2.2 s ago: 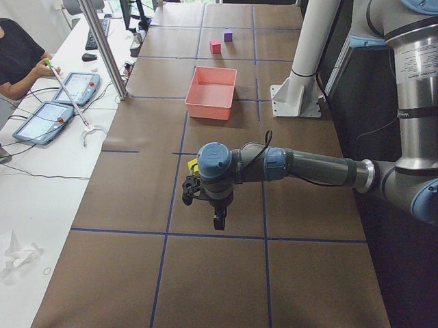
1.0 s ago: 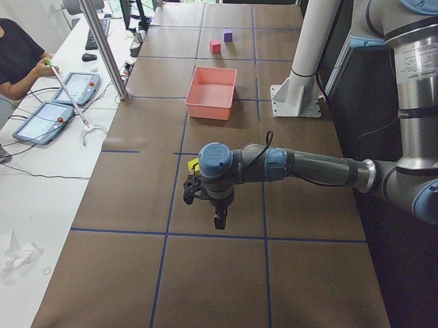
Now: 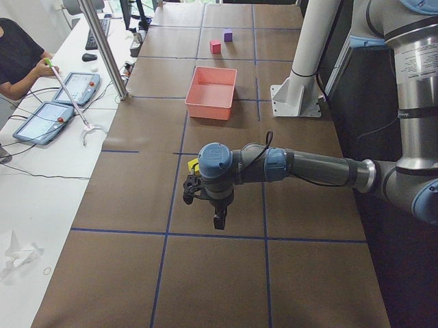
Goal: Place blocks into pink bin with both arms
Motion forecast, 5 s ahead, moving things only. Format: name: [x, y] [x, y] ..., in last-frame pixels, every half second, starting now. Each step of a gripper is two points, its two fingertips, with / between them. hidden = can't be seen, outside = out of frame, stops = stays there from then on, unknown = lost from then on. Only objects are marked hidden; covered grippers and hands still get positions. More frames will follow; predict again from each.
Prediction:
purple block: [228, 36] [228, 36] [228, 36] [228, 36] [228, 36] [228, 36] [228, 36] [227, 38] [221, 60] [216, 82] [213, 96]
robot's left gripper: [222, 224]/[225, 200] [219, 225]/[224, 200] [219, 224]/[223, 200] [219, 223]/[223, 199] [218, 223]/[223, 199] [218, 222]/[223, 198] [218, 221]/[223, 197] [218, 217]/[223, 193] [217, 216]/[222, 192] [216, 213]/[222, 189] [217, 206]/[224, 184]
robot's right gripper: [237, 4]/outside [233, 17]/[230, 12] [231, 28]/[227, 22] [228, 33]/[226, 27] [229, 36]/[226, 29] [229, 40]/[227, 33] [227, 39]/[226, 34] [227, 41]/[225, 37] [223, 62]/[223, 59] [217, 85]/[219, 80] [222, 92]/[224, 85]

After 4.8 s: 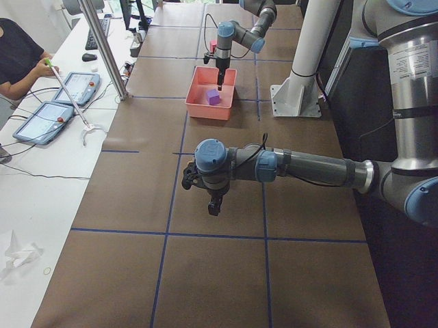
orange block: hidden hidden [220, 172] [220, 171] [220, 170] [220, 163] [219, 135] [218, 107] [218, 93] [218, 98] [218, 103]
robot's left gripper: [218, 210]/[224, 187] [213, 195]/[220, 176] [211, 180]/[217, 164] [216, 177]/[223, 162] [220, 178]/[227, 164] [219, 170]/[224, 161] [213, 124]/[215, 115] [218, 100]/[219, 91] [219, 100]/[219, 92] [221, 106]/[222, 98] [222, 109]/[222, 98]
robot's right gripper: [221, 91]/[223, 85] [222, 82]/[224, 76] [223, 55]/[226, 50] [224, 41]/[226, 36] [224, 40]/[225, 34] [225, 37]/[225, 32] [224, 32]/[223, 25] [221, 29]/[219, 22] [218, 33]/[214, 26] [215, 39]/[211, 33] [216, 45]/[212, 38]

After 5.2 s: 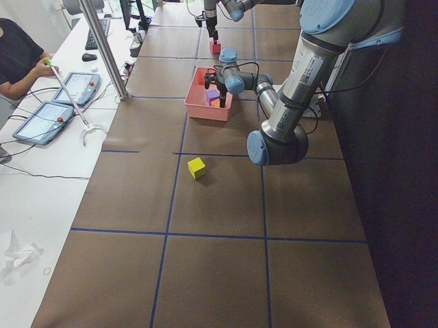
red block: [215, 46] [214, 46] [213, 45] [214, 49] [220, 64] [225, 78] [223, 84] [222, 89] stops
yellow block: [197, 167] [197, 167] [197, 167] [197, 167] [197, 167] [197, 167] [197, 167] [197, 167] [197, 168] [195, 155] [193, 122]
robot's left gripper: [222, 109]/[222, 97] [220, 101]/[221, 88] [212, 88]/[214, 73] [204, 109]/[209, 95] [197, 130]/[204, 116] [193, 146]/[200, 132] [197, 160]/[196, 145] [200, 169]/[193, 156] [198, 175]/[191, 161] [199, 171]/[193, 160] [195, 127]/[191, 118]
robot's right gripper: [217, 46]/[213, 40] [219, 49]/[215, 43] [218, 49]/[215, 45] [215, 51]/[214, 48] [223, 67]/[223, 64] [227, 79]/[226, 74] [227, 79]/[226, 71] [226, 72]/[225, 66] [226, 71]/[225, 65] [226, 70]/[225, 63] [226, 63]/[225, 57]

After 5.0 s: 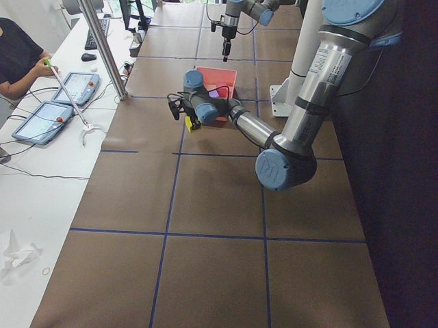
yellow block: [192, 123] [199, 97] [204, 77] [205, 77] [203, 84] [201, 91] stops
robot's left gripper: [195, 129]/[191, 120] [200, 87]/[196, 78] [208, 84]/[205, 75] [206, 81]/[203, 73] [204, 84]/[201, 76] [205, 87]/[202, 72] [205, 95]/[202, 79] [204, 125]/[202, 107] [201, 164]/[205, 144] [200, 209]/[210, 188] [209, 243]/[218, 219]
robot's right gripper: [226, 63]/[225, 57] [228, 52]/[227, 47] [228, 48]/[228, 43] [228, 48]/[228, 42] [228, 48]/[228, 42] [227, 46]/[227, 41] [223, 38]/[223, 32] [220, 22]/[219, 16] [221, 11]/[219, 5] [227, 4]/outside [232, 5]/outside

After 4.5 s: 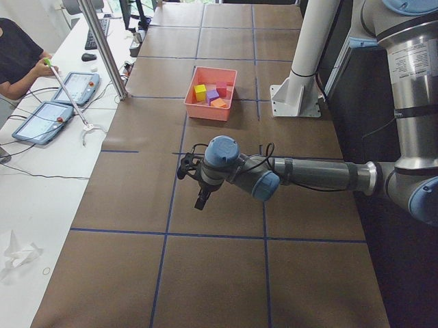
robot's left gripper: [200, 205]/[210, 184] [208, 242]/[217, 218] [217, 250]/[223, 225] [224, 238]/[228, 212] [227, 232]/[231, 207] [227, 236]/[231, 211] [226, 237]/[230, 212] [227, 239]/[231, 214] [227, 239]/[232, 213] stops
robot's right gripper: [227, 5]/outside [232, 5]/outside [234, 6]/[232, 0] [235, 6]/[232, 0] [235, 6]/[232, 1] [235, 6]/[233, 1] [236, 4]/outside stops

